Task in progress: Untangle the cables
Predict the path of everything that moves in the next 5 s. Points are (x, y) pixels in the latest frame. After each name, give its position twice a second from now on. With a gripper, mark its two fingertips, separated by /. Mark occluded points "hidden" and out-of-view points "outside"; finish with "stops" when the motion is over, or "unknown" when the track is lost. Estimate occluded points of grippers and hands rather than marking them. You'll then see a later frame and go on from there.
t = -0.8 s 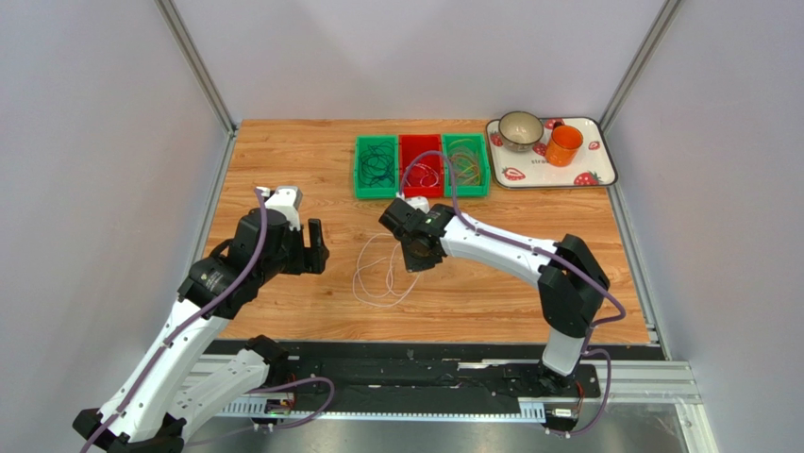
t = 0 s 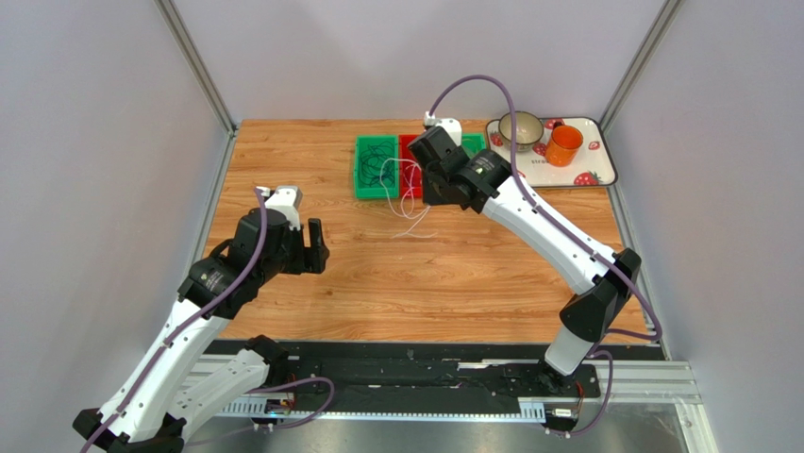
white cable: (404, 200) (417, 150) (429, 130) (453, 108) (469, 107) (468, 128) (468, 146) (465, 153) (461, 156) (466, 159) (464, 167)
robot's right gripper: (435, 193)/(435, 193) (439, 134)/(439, 134) (454, 112)/(454, 112) (483, 95)/(483, 95) (492, 95)/(492, 95) (496, 121)/(496, 121) (503, 142)/(503, 142) (492, 157)/(492, 157) (484, 152)/(484, 152) (499, 153)/(499, 153) (484, 153)/(484, 153)

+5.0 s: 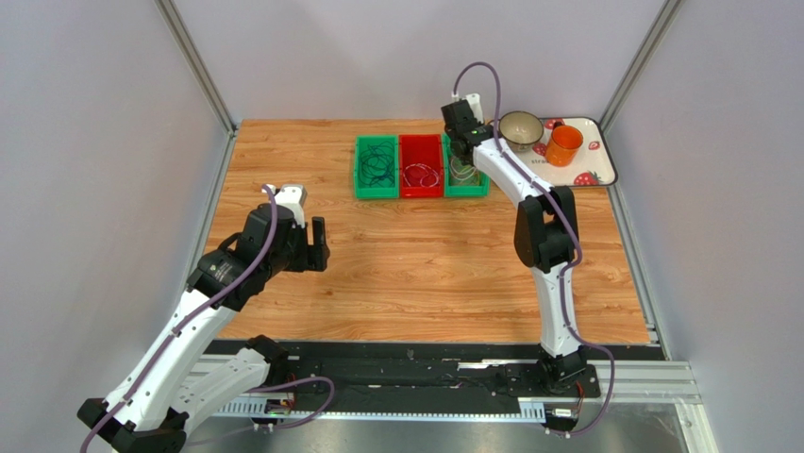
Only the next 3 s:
robot's right gripper: (484, 153)/(484, 153) (477, 155)/(477, 155) (476, 161)/(476, 161) (476, 167)/(478, 167) (475, 148)/(492, 147) (483, 150)/(502, 151) (470, 165)/(502, 170)

